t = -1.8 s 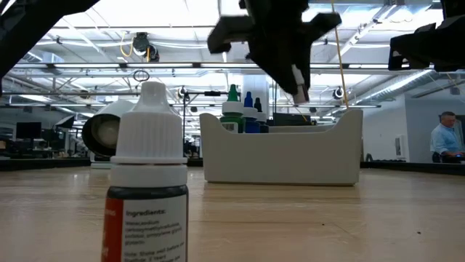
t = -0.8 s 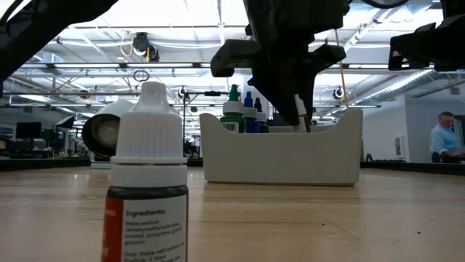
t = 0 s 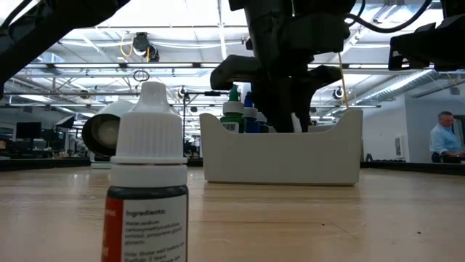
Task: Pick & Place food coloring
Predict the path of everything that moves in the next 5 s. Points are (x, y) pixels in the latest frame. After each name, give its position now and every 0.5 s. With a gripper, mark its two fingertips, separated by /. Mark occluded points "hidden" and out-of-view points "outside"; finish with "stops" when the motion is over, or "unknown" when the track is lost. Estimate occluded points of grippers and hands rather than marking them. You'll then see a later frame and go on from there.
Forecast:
small pink-label food coloring bottle: (298, 133) (295, 140) (294, 146) hidden hidden hidden hidden hidden hidden hidden hidden
robot's left gripper: (303, 143)/(294, 145) (294, 157)/(284, 159) (298, 156)/(288, 158) (302, 160)/(292, 163) (298, 169)/(284, 172) (302, 149)/(288, 154) (265, 77)/(249, 80) outside outside outside (264, 74)/outside

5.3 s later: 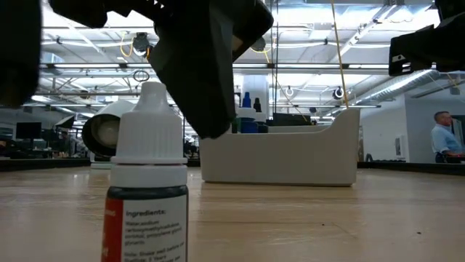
small red-label food coloring bottle: (148, 186) (148, 186) (144, 186) (146, 187) (158, 187) hidden (288, 24) (273, 57) (267, 67) (280, 60) (292, 53)
robot's left gripper: (231, 137)/(23, 108) (237, 144)/(47, 123) (239, 164)/(110, 160) (202, 184)/(130, 188) (214, 112)/(186, 105) outside (299, 22)/(297, 18) (277, 61)/(273, 59) (276, 69)/(272, 68) (290, 46)/(286, 43) (307, 52)/(301, 50)
robot's right gripper: (393, 47)/(393, 47) (393, 46)/(393, 46) (392, 48)/(392, 48) (392, 48)/(392, 48) (392, 48)/(392, 48) (393, 48)/(393, 48) (393, 53)/(393, 53) (393, 57)/(393, 57) (393, 66)/(393, 66) (394, 69)/(394, 69) (388, 69)/(388, 69)

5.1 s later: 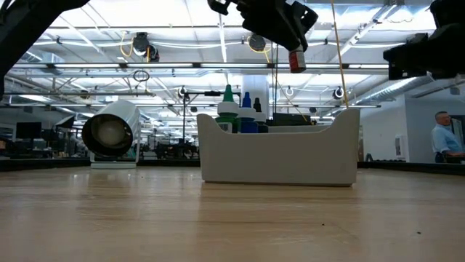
small red-label food coloring bottle: (295, 52) (292, 57) (288, 62) (294, 71) (301, 110) (293, 116) (290, 126) hidden hidden hidden hidden
robot's left gripper: (306, 53)/(300, 51) (299, 59)/(293, 57) (298, 62)/(293, 60) (302, 72)/(298, 71) (310, 112)/(306, 112) (302, 118)/(299, 118) (298, 130)/(294, 130) (296, 141)/(292, 142) (296, 144)/(292, 144) (301, 143)/(297, 144) (302, 147)/(298, 147)
robot's right gripper: (385, 60)/(385, 60) (401, 34)/(401, 34) (422, 20)/(422, 20) (423, 27)/(423, 27) (409, 38)/(409, 38) (409, 41)/(409, 41) stops

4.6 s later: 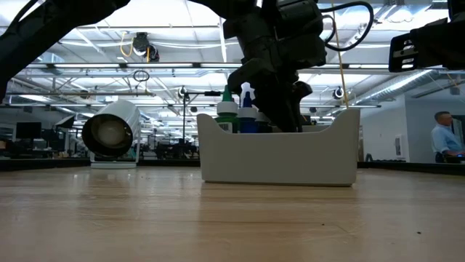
white plastic bin: (278, 151) (272, 151) (268, 151) stops
blue food coloring bottle: (246, 135) (241, 135) stops
robot's left gripper: (301, 143)/(297, 144) (301, 149)/(296, 149) (300, 151)/(294, 152) (295, 139)/(283, 142) (295, 135)/(284, 137) (298, 76)/(289, 77) outside outside outside outside outside
robot's right gripper: (409, 43)/(409, 43) (409, 43)/(409, 43) (410, 43)/(410, 43) (409, 41)/(409, 41) (409, 38)/(409, 38) (409, 37)/(409, 37) (409, 35)/(409, 35) (409, 25)/(409, 25) (405, 29)/(405, 29) (405, 25)/(405, 25) (406, 17)/(406, 17)

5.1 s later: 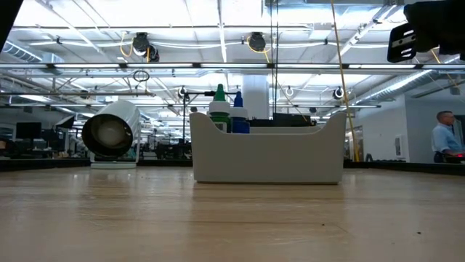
robot's left gripper: outside outside outside (287, 56)/(286, 53) (282, 83)/(281, 81) (295, 68)/(295, 65) (290, 74)/(290, 71) (293, 69)/(293, 67) (293, 64)/(293, 62) (291, 62)/(291, 62) (294, 58)/(294, 58)

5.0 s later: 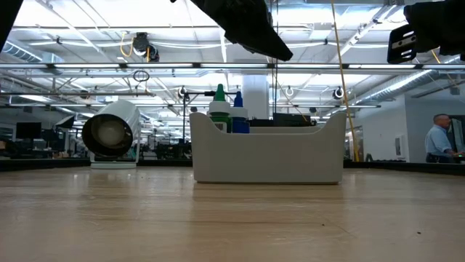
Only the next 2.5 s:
robot's left gripper: (294, 58)/(294, 58) outside (180, 5)/(180, 5) (128, 31)/(128, 31) (124, 85)/(124, 85) (126, 80)/(125, 80)
robot's right gripper: (406, 18)/(406, 18) (406, 18)/(406, 18) (404, 20)/(404, 20) (396, 29)/(396, 29) (380, 68)/(380, 68) (378, 67)/(378, 67)

